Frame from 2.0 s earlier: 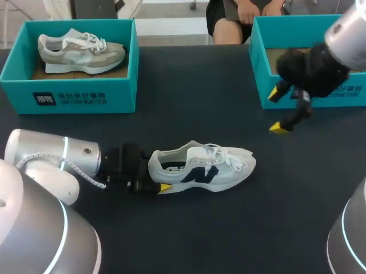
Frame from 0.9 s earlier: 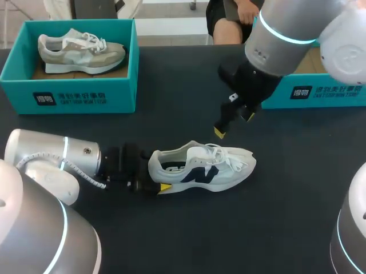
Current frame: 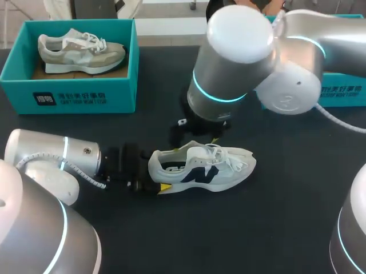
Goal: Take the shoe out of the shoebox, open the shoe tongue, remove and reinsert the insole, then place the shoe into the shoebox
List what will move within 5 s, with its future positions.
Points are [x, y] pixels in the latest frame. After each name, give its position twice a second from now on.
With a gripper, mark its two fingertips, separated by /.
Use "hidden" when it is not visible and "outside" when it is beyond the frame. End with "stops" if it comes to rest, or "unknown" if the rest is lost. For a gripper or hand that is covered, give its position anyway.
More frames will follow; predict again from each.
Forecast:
robot's right gripper: [177, 151]/[208, 143] [174, 151]/[205, 145] [178, 160]/[209, 155] [187, 161]/[201, 159] [195, 158]/[196, 157] [183, 161]/[204, 157] [179, 167]/[208, 160] [196, 165]/[220, 158] [205, 157]/[208, 156] [208, 148]/[209, 147] [218, 142]/[219, 141]

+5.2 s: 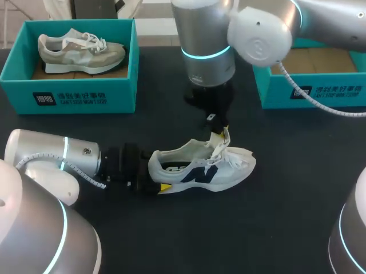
robot's right gripper: [221, 139]/[222, 139] [223, 139]/[223, 139] [237, 145]/[237, 144] [235, 150]/[235, 149] [237, 156]/[243, 143] [234, 140]/[246, 114] [216, 135]/[217, 112] [201, 131]/[201, 130] [193, 141]/[193, 141] [184, 165]/[184, 165] [190, 166]/[190, 164]

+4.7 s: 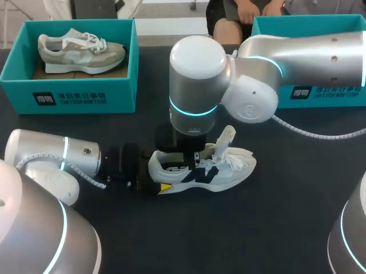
black insole: [200, 170] [200, 170] [200, 170] [202, 167] [204, 164] [204, 161] [197, 155] [188, 152] [182, 150] stops
robot's right gripper: [188, 167]/[188, 167] [189, 169]/[188, 160] [188, 171]/[188, 171] [194, 163]/[194, 163] [202, 155]/[202, 154] [202, 153]/[202, 153] [194, 143]/[194, 143] [178, 135]/[178, 134] [172, 139]/[171, 129] [176, 141]/[175, 121] [168, 145]/[177, 132]

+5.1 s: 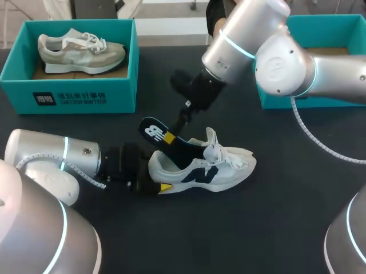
black insole: [182, 150] [182, 150] [181, 150] [177, 142] [171, 128] [164, 115] [165, 94] [171, 84] [178, 98] [179, 95] [195, 93]
robot's right gripper: [167, 144]/[176, 132] [164, 145]/[167, 139] [159, 146]/[161, 143] [151, 126]/[151, 125] [143, 115]/[143, 114] [140, 103]/[141, 102] [141, 66]/[141, 66] [153, 60]/[154, 60] [162, 71]/[163, 71] [164, 70]/[164, 70] [181, 53]/[181, 53]

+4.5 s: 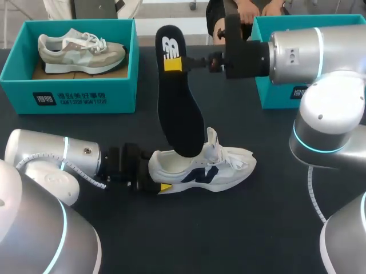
black insole: [179, 95] [195, 93] [212, 91] [212, 102] [210, 110] [215, 107] stops
robot's left gripper: [168, 165]/[170, 188] [168, 165]/[170, 188] [168, 165]/[170, 188] [168, 165]/[170, 188] [168, 165]/[170, 188] [168, 165]/[170, 188] [168, 165]/[170, 188] [162, 161]/[165, 187] [156, 157]/[155, 182] [156, 151]/[155, 177] [155, 143]/[158, 170]
robot's right gripper: [164, 70]/[164, 70] [181, 53]/[181, 53] [191, 58]/[191, 58] [188, 68]/[189, 68] [189, 76]/[189, 76] [197, 72]/[197, 72] [199, 74]/[199, 75] stops

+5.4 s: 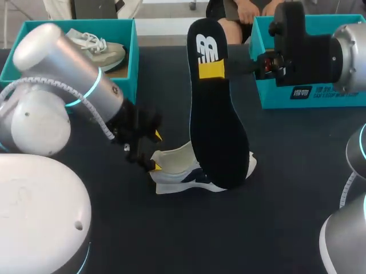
white sneaker with black logo: [202, 168] [202, 168] [202, 168] [202, 168] [202, 168] [197, 163] [189, 156] [181, 148] [177, 147] [194, 150] [193, 165]
robot's left gripper: [158, 145]/[159, 171] [163, 146]/[162, 172] [168, 145]/[169, 170] [173, 138]/[175, 163] [188, 140]/[190, 156] [195, 154]/[197, 164] [195, 155]/[195, 156] [188, 145]/[187, 146] [186, 145]/[185, 146] [200, 148]/[199, 148] [199, 163]/[198, 163]

